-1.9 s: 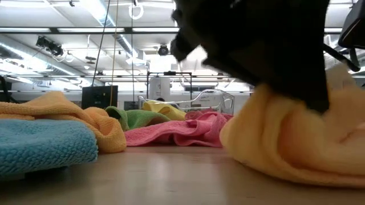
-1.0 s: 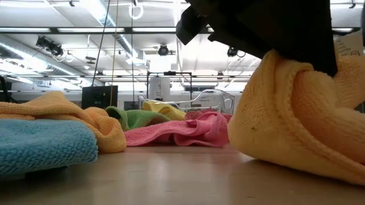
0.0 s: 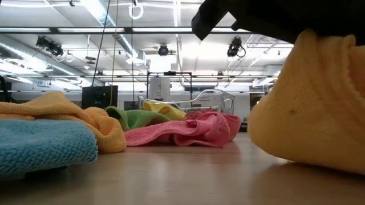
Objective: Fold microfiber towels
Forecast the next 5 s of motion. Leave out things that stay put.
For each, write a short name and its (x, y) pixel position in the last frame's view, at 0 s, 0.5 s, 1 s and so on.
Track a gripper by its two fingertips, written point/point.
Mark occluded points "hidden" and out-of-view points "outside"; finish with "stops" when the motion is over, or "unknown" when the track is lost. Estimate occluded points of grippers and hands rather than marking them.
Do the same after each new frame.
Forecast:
orange towel with label: (322, 109) (322, 125) (322, 141) (322, 153) (323, 150) (323, 148) (323, 155) (323, 161) (324, 157) (325, 157) (327, 156)
robot's left gripper: (356, 55)/outside outside outside outside outside outside (308, 129)/(364, 141) (313, 148)/outside (323, 130)/outside (323, 127)/outside (325, 126)/outside
robot's right gripper: outside/(348, 116) outside/(344, 166) outside outside outside/(324, 93) outside/(336, 106) outside/(341, 108) outside/(349, 88) outside outside/(364, 62) outside/(358, 158)

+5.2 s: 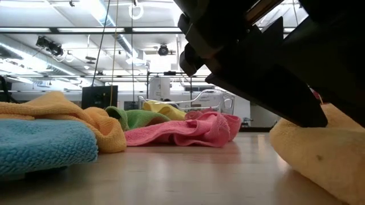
orange towel with label: (329, 154) (329, 154) (326, 151) (314, 142) (323, 133) (323, 134) (322, 135) (314, 129) (301, 118) (281, 95) (247, 61)
robot's left gripper: (324, 126)/outside (325, 126)/outside outside (305, 112)/(351, 135) (307, 88)/(331, 103) (314, 105)/(348, 124) (314, 129)/(341, 158) (303, 138)/(312, 149) (297, 140)/(299, 142) (275, 88)/(276, 89) (245, 43)/(245, 44)
robot's right gripper: outside outside outside (360, 173)/(329, 157) (362, 120)/(337, 114) (358, 72)/(336, 73) (363, 69)/(335, 71) outside/(359, 58) outside/(353, 56) outside/(342, 59) outside/(340, 59)

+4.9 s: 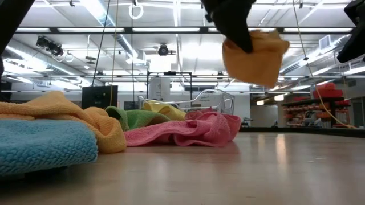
orange towel with label: (254, 58) (219, 73) (191, 88) (179, 98) (173, 101) (167, 105) (167, 105) (164, 111) stops
robot's left gripper: (250, 50)/(251, 51) (211, 65)/(212, 66) (188, 81)/(188, 81) (176, 96)/(176, 96) (166, 101)/(164, 102) (164, 96)/(159, 98) (171, 87)/(171, 88) (162, 112)/(159, 116) (171, 82)/(170, 84) (210, 60)/(213, 55) (226, 29)/(234, 20)
robot's right gripper: outside/(340, 59) outside/(341, 60) outside/(341, 59) outside/(347, 55) outside/(348, 50) outside/(347, 49) outside/(343, 46) outside/(343, 46) outside/(343, 46) outside/(343, 46) outside/(351, 50)

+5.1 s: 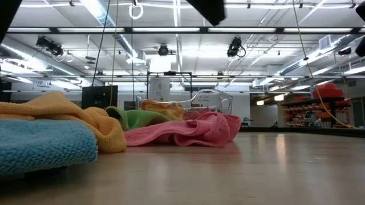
pink towel: (185, 131) (185, 131) (185, 131) (185, 131) (185, 131) (185, 131) (185, 131) (185, 131) (195, 121) (204, 111) (214, 101)
robot's left gripper: (218, 24)/(223, 20) (184, 74)/(183, 76) (165, 84)/(164, 85) (171, 69)/(171, 69) (165, 78)/(165, 77) (171, 87)/(172, 87) (169, 89)/(169, 88) (166, 90)/(166, 90) stops
robot's right gripper: outside/(359, 53) (330, 61)/(318, 58) (276, 66)/(273, 62) (249, 39)/(249, 38) (249, 68)/(247, 67) (259, 79)/(252, 79) (234, 99)/(222, 95) (216, 128)/(204, 115) (221, 135)/(213, 126) (222, 135)/(219, 132) (241, 38)/(238, 38)

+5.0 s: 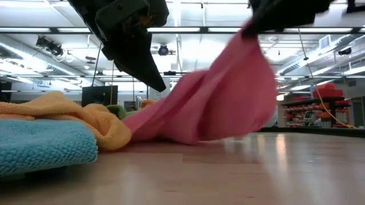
pink towel: (214, 101) (241, 78) (269, 55) (295, 56) (251, 71) (253, 89) (275, 101) (305, 127) (313, 135) stops
green towel: (136, 122) (140, 125) (144, 128) stops
robot's left gripper: (165, 90)/(165, 90) (167, 89)/(168, 88) (180, 77)/(181, 76) (194, 52)/(195, 51) stops
robot's right gripper: (241, 38)/(238, 38) outside outside outside outside (251, 23)/(250, 25) (287, 52)/(284, 54) outside (332, 75)/(306, 78) (326, 113)/(308, 107) (324, 132)/(307, 122)

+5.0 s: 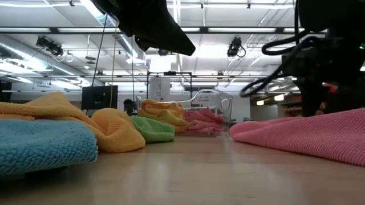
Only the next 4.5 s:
pink towel: (313, 134) (311, 133) (311, 132) (311, 132) (310, 130) (309, 127) (320, 113) (334, 96) (343, 98) (336, 94)
robot's left gripper: (194, 52)/(195, 51) (194, 53)/(195, 51) (194, 53)/(195, 51) (194, 53)/(195, 51) (194, 52)/(195, 52) (194, 53)/(195, 51) (219, 40)/(221, 37) (238, 37)/(244, 30) (256, 61)/(266, 54) (259, 68)/(269, 62)
robot's right gripper: (324, 132)/(307, 122) (311, 118)/(297, 110) (311, 113)/(299, 108) (318, 104)/(301, 102) (312, 114)/(298, 111) (304, 114)/(302, 114) outside outside outside outside

